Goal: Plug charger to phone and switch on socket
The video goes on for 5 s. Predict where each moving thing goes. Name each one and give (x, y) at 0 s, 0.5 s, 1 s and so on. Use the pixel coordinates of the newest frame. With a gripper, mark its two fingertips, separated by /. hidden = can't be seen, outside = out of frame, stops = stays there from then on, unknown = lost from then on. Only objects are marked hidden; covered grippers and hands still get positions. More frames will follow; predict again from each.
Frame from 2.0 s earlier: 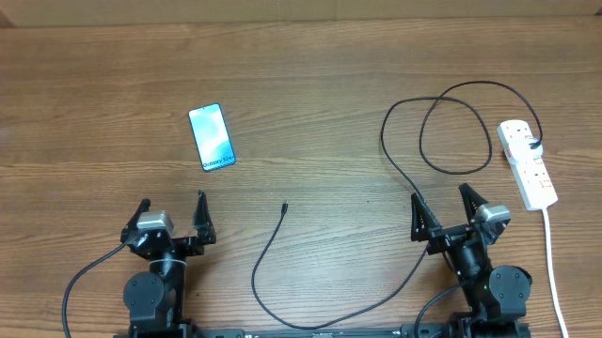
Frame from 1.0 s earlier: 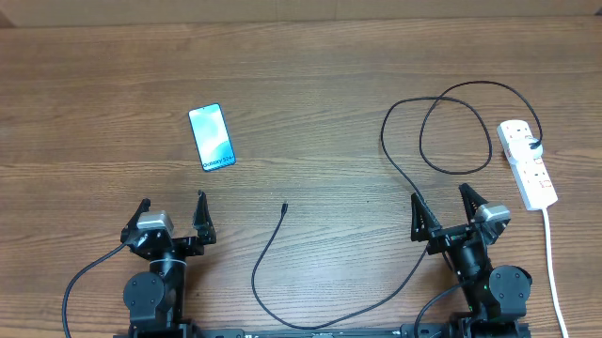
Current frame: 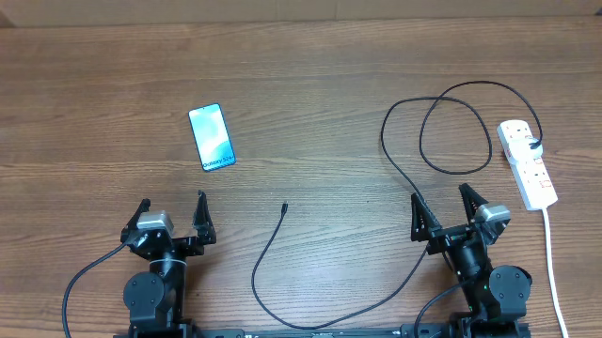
robot's left gripper: (150, 201)/(200, 196) (151, 201)/(200, 196) (151, 201)/(200, 196) (150, 201)/(200, 196) (151, 201)/(200, 196) (151, 201)/(200, 196) (151, 200)/(200, 195) (126, 187)/(188, 189) (153, 165)/(208, 163) (195, 180)/(214, 174) (215, 184)/(215, 184)

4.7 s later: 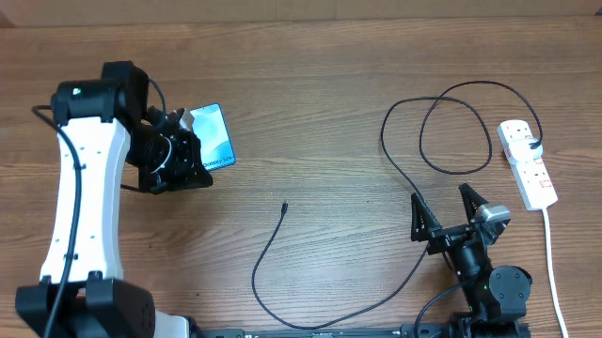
robot's left gripper: (209, 183)/(209, 182) (226, 187)/(226, 187) (256, 203)/(258, 203) (277, 225)/(290, 224) (265, 230)/(308, 226) (255, 205)/(301, 196) (197, 130)/(245, 112) (206, 141)/(248, 133) (184, 143)/(224, 131) (197, 154)/(236, 142) (204, 163)/(233, 153)

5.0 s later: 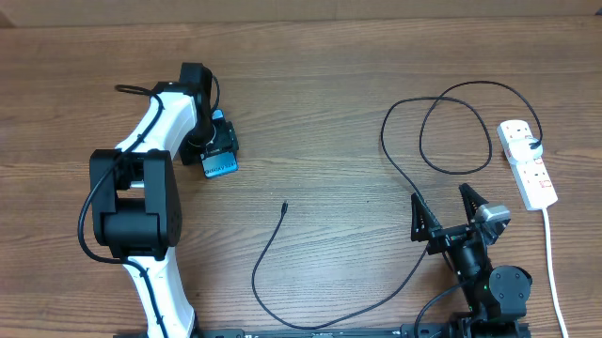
blue-screen Galaxy smartphone: (214, 144) (229, 172) (240, 174) stops
robot's left gripper: (204, 163)/(233, 153) (217, 188)/(248, 180) (227, 190)/(268, 181) (225, 185)/(264, 170) (224, 179)/(256, 166) (223, 179)/(261, 164) (215, 176)/(254, 155) (240, 179)/(273, 148) (258, 181)/(285, 141) (253, 177)/(282, 142) (207, 180)/(249, 164)

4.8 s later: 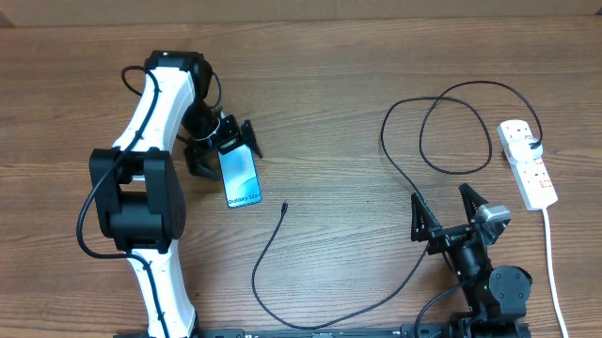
robot's left gripper: (221, 178)/(259, 157) (210, 181)/(252, 168) (211, 183)/(252, 171) (211, 181)/(252, 170) (213, 185)/(254, 173) (214, 187)/(255, 174) (215, 185)/(255, 174) (212, 181)/(253, 170) stops

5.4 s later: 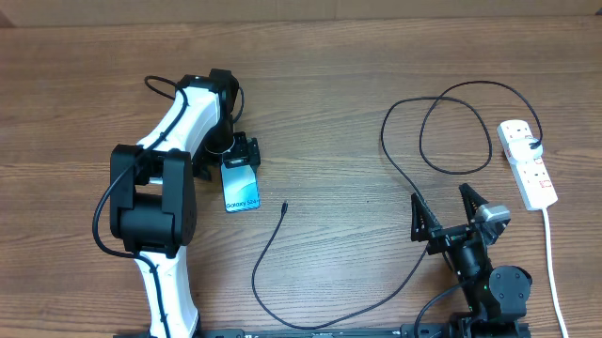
robot's left gripper: (212, 179)/(253, 171) (213, 180)/(254, 171) (211, 178)/(253, 170) (214, 173)/(256, 166) (219, 180)/(260, 175) (219, 183)/(260, 179) (219, 183)/(260, 179) (219, 183)/(260, 179) (221, 184)/(256, 180) (222, 183)/(254, 179) (225, 174)/(257, 162)
robot's right gripper: (417, 195)/(462, 186) (417, 195)/(462, 186) (417, 195)/(461, 186) (417, 195)/(462, 186) (417, 195)/(462, 186) (417, 195)/(462, 186) (415, 203)/(457, 188) (411, 150)/(453, 143) (377, 172)/(406, 179) (371, 184)/(406, 191) (372, 184)/(407, 192)

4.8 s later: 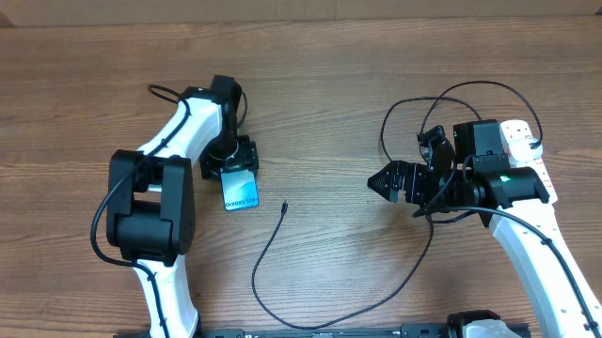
blue-screen Galaxy smartphone: (238, 177) (240, 172) (241, 171) (241, 171) (241, 171) (244, 170) (262, 170) (268, 172) (271, 174) stops
robot's left gripper: (222, 178)/(252, 172) (225, 176)/(263, 164) (223, 182)/(263, 171) (220, 181)/(259, 168) (223, 178)/(256, 165) (226, 176)/(256, 167) (250, 175)/(279, 166) (256, 180)/(285, 170) (255, 179)/(289, 165) (246, 182)/(286, 172) (248, 180)/(288, 173)
robot's right gripper: (372, 184)/(407, 192) (372, 184)/(407, 193) (372, 186)/(407, 195) (373, 186)/(408, 195) (373, 185)/(408, 195) (373, 185)/(408, 194) (336, 187)/(369, 193) (273, 196)/(304, 196) (279, 189)/(313, 192) stops

